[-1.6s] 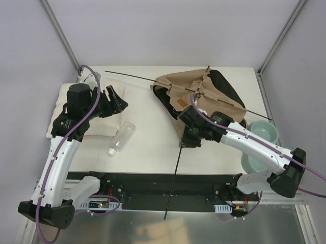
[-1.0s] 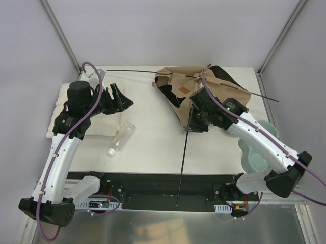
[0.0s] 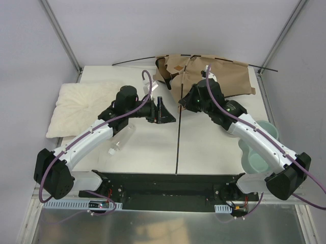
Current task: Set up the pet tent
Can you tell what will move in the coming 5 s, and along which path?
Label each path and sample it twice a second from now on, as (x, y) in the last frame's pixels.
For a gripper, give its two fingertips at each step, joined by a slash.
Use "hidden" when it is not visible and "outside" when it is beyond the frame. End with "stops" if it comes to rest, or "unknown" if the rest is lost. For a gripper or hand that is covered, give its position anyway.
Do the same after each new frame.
tan fabric pet tent with black poles: (205, 79) (207, 79) (210, 79) (219, 81) (222, 81) (231, 83) (236, 81) (237, 80) stops
robot's left gripper: (170, 118)/(176, 119) (178, 121)/(184, 122) (178, 120)/(185, 122) (173, 129)/(178, 132) (175, 138)/(176, 139) (176, 133)/(177, 133) (182, 127)/(183, 128) (185, 123)/(186, 123) (187, 121)/(187, 122) (186, 121)/(187, 121) (183, 121)/(186, 122)
robot's right gripper: (181, 101)/(181, 101) (183, 98)/(183, 98) (184, 98)/(184, 98) (185, 95)/(185, 95) (186, 96)/(186, 96) (187, 97)/(191, 99) (191, 101)/(203, 110) (193, 108)/(204, 115) (185, 120)/(193, 124) (185, 111)/(192, 115) (182, 112)/(183, 112)

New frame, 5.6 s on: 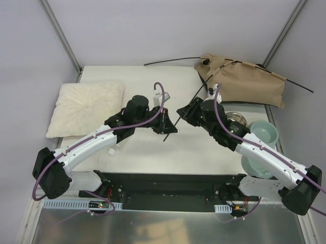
robot's left gripper: (178, 129)/(178, 129) (178, 127)/(178, 127) (159, 108)/(172, 112) (154, 103)/(167, 104) (187, 98)/(196, 102) (201, 96)/(209, 102) (205, 95)/(211, 99) (211, 94)/(215, 97) (210, 96)/(213, 98) (211, 98)/(211, 99) (207, 99)/(208, 100)
robot's right gripper: (178, 111)/(182, 113) (176, 116)/(176, 116) (176, 115)/(177, 115) (176, 108)/(176, 108) (177, 105)/(177, 105) (178, 103)/(178, 103) (180, 102)/(180, 102) (181, 102)/(181, 102) (181, 103)/(181, 103) (185, 105)/(185, 105) (198, 105)/(198, 106)

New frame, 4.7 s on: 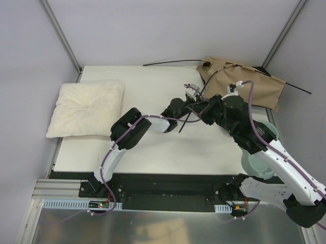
tan fabric pet tent with black poles: (241, 84) (239, 81) (238, 78) (238, 75) (237, 72) (236, 69) (235, 68) (236, 67) (243, 72) (243, 73) (243, 74)
robot's left gripper: (208, 100)/(209, 100) (206, 100)/(207, 100) (206, 100)/(206, 100) (206, 100)/(206, 100) (205, 101)/(205, 101) (200, 103)/(200, 103) (198, 104)/(199, 105) (197, 106)/(197, 106) (196, 109)/(196, 109) (196, 109)/(197, 109) (196, 113)/(196, 112)
robot's right gripper: (190, 106)/(191, 106) (204, 103)/(204, 103) (204, 104)/(205, 104) (204, 112)/(205, 112) (202, 107)/(202, 107) (204, 102)/(204, 102) (201, 94)/(201, 94) (200, 87)/(200, 87) (201, 85)/(202, 85) (201, 88)/(201, 88) (194, 89)/(197, 92)

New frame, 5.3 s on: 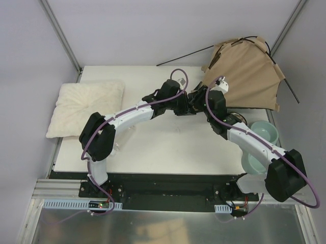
tan fabric pet tent with black poles: (243, 75) (241, 76) (240, 76) (240, 75) (241, 75) (244, 80) (247, 85) stops
robot's right gripper: (189, 95)/(195, 98) (190, 99)/(192, 100) (190, 98)/(190, 98) (193, 93)/(193, 93) (194, 89)/(194, 90) (194, 85)/(194, 85) (196, 86)/(196, 86) (197, 87)/(197, 87) (196, 88)/(196, 88) (195, 89)/(195, 89) (194, 90)/(194, 90)

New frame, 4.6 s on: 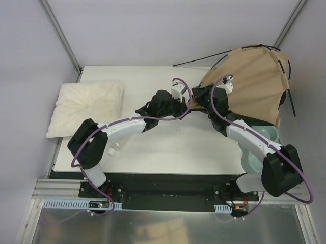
tan fabric pet tent with black poles: (246, 85) (246, 86) (245, 87) (244, 88) (245, 91) (247, 94) (249, 98) (251, 100) (253, 101) (247, 110) (241, 117)
robot's left gripper: (190, 111)/(190, 111) (190, 111)/(191, 111) (190, 112)/(190, 112) (189, 112)/(190, 112) (182, 110)/(186, 112) (171, 104)/(177, 106) (179, 82)/(186, 84) (207, 88)/(213, 89) (209, 89)/(215, 90) (206, 86)/(212, 87) (211, 100)/(217, 104)
robot's right gripper: (195, 89)/(195, 89) (194, 89)/(194, 90) (192, 91)/(193, 91) (190, 92)/(191, 93) (192, 98)/(192, 98) (187, 103)/(187, 103) (190, 119)/(191, 119) (194, 125)/(195, 125) (197, 127)/(198, 127) (197, 127)/(200, 128) (198, 128)/(203, 129)

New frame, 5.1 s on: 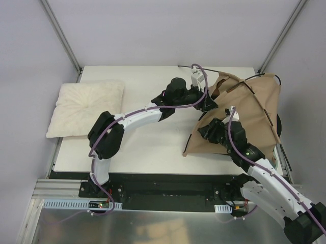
tan fabric pet tent with black poles: (241, 117) (239, 116) (234, 111) (203, 108) (184, 107) (181, 107) (183, 106) (185, 105) (188, 101) (191, 91) (191, 82)
robot's left gripper: (213, 101)/(219, 105) (219, 101)/(220, 102) (217, 92)/(218, 93) (189, 80)/(190, 81) (163, 85)/(164, 86) (160, 87)/(161, 88) (158, 83)/(159, 83) (160, 80)/(161, 81) (165, 72)/(166, 73) (156, 62)/(164, 67) (134, 50)/(152, 56)
robot's right gripper: (199, 129)/(205, 131) (216, 122)/(225, 125) (248, 108)/(257, 113) (240, 110)/(252, 117) (209, 126)/(222, 129) (208, 138)/(209, 138) (208, 142)/(215, 142) (214, 141)/(215, 141) (220, 138)/(220, 138) (207, 130)/(208, 130) (202, 110)/(202, 110)

